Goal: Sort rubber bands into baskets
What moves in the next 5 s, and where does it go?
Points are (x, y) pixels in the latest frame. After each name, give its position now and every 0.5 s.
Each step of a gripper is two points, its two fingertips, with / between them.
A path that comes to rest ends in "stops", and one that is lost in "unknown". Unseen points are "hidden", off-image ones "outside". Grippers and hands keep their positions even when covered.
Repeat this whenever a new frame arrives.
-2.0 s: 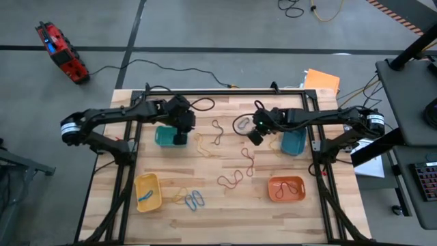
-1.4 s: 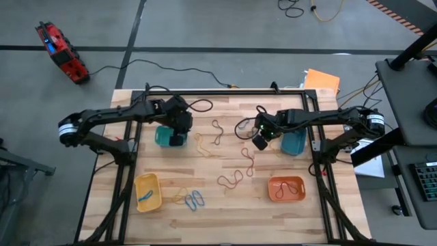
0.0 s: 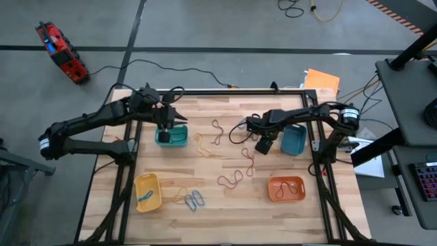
robot's left gripper: (187, 120)/(187, 122) (188, 120)/(188, 122) (189, 120)/(189, 122) (189, 120)/(189, 122) (190, 120)/(189, 122) (190, 120)/(189, 122) (189, 119)/(189, 121) (188, 115)/(188, 117) (185, 113)/(185, 115) (184, 106)/(184, 108) (185, 101)/(186, 103)
robot's right gripper: (267, 142)/(269, 138) (267, 143)/(269, 139) (268, 142)/(269, 140) (265, 136)/(265, 136) (268, 137)/(270, 135) (269, 140)/(272, 135) (269, 141)/(269, 140) (256, 131)/(256, 131) (248, 113)/(248, 113) (261, 116)/(261, 115) (267, 129)/(269, 128)

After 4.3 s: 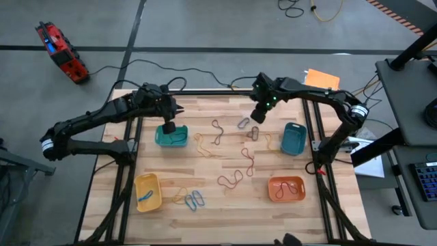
yellow rubber band: (273, 145) (273, 145) (273, 145) (273, 145) (273, 145) (273, 145) (277, 139) (287, 131) (292, 133) (290, 139) (293, 142)
robot's left gripper: (183, 109)/(184, 110) (185, 102)/(185, 103) (186, 102)/(186, 104) (189, 104)/(189, 106) (192, 102)/(192, 104) stops
robot's right gripper: (256, 112)/(256, 112) (270, 125)/(271, 125) (265, 136)/(270, 131) (266, 142)/(271, 137) (266, 142)/(269, 138) (264, 136)/(264, 136) (262, 126)/(262, 126) (273, 120)/(273, 120) (289, 122)/(289, 122) (291, 134)/(291, 134) (299, 139)/(299, 139)

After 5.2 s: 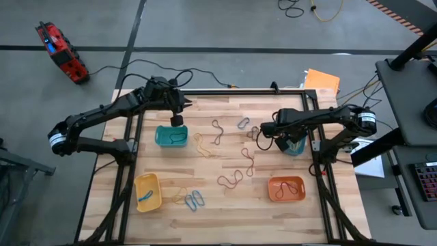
robot's left gripper: (191, 102)/(192, 104) (191, 102)/(192, 104) (191, 102)/(192, 104) (191, 102)/(192, 104) (192, 103)/(192, 105) (194, 109)/(194, 111) (198, 133)/(198, 135) (203, 145)/(203, 147) (208, 149)/(208, 150) (213, 143)/(213, 145) (218, 138)/(218, 140)
robot's right gripper: (301, 137)/(301, 137) (291, 134)/(291, 134) (295, 142)/(295, 142) (294, 136)/(294, 136) (291, 136)/(292, 135) (280, 132)/(284, 129) (242, 132)/(245, 128) (237, 145)/(238, 142) (238, 143)/(239, 139) (241, 142)/(242, 139) (242, 143)/(243, 139)

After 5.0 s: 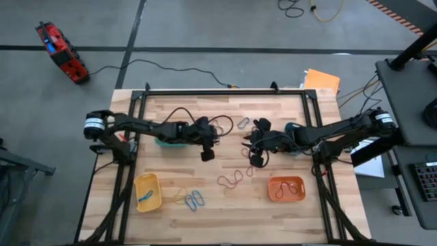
dark brown rubber band: (218, 132) (218, 132) (218, 132) (218, 132) (218, 132) (216, 133) (204, 132) (184, 131) (174, 135) (175, 136) (178, 137)
robot's left gripper: (218, 138)/(218, 140) (216, 129)/(219, 135) (219, 132)/(222, 139) (219, 133)/(222, 139) (221, 135)/(221, 136) (220, 128)/(220, 128) (203, 123)/(203, 123) (177, 122)/(177, 122) (167, 126)/(167, 126) (168, 128)/(168, 128) (179, 135)/(179, 135)

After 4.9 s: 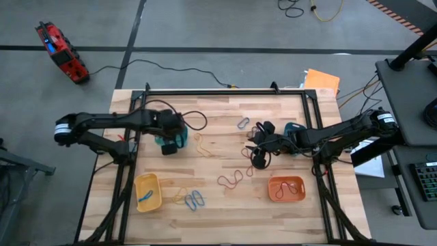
robot's left gripper: (175, 134)/(175, 134) (176, 132)/(176, 132) (170, 135)/(170, 135) (178, 133)/(178, 133) (175, 134)/(175, 135) (171, 129)/(173, 133) (179, 127)/(181, 132) (194, 133)/(195, 139) (200, 141)/(200, 147) (200, 141)/(200, 147) (193, 137)/(193, 143)
robot's right gripper: (246, 146)/(248, 141) (246, 147)/(248, 141) (246, 147)/(248, 141) (246, 146)/(247, 141) (246, 146)/(248, 141) (246, 147)/(248, 141) (246, 147)/(248, 141) (245, 146)/(248, 141) (248, 147)/(251, 143) (251, 152)/(254, 148) (246, 162)/(250, 156)

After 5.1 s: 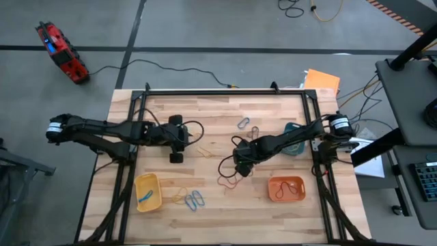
red rubber band: (249, 162) (249, 162) (249, 162) (249, 163) (249, 164) (260, 172) (274, 181) (283, 188) hidden hidden hidden
robot's left gripper: (192, 136)/(192, 142) (189, 130)/(190, 136) (190, 129)/(191, 135) (192, 129)/(192, 135) (192, 129)/(193, 135) stops
robot's right gripper: (246, 162)/(250, 156) (245, 160)/(249, 156) (249, 159)/(249, 159) (247, 157)/(247, 157) (247, 161)/(247, 161) (263, 182)/(263, 182) (289, 185)/(289, 185) (295, 185)/(295, 185) (293, 186)/(293, 186) (286, 191)/(286, 191) (282, 190)/(283, 189)

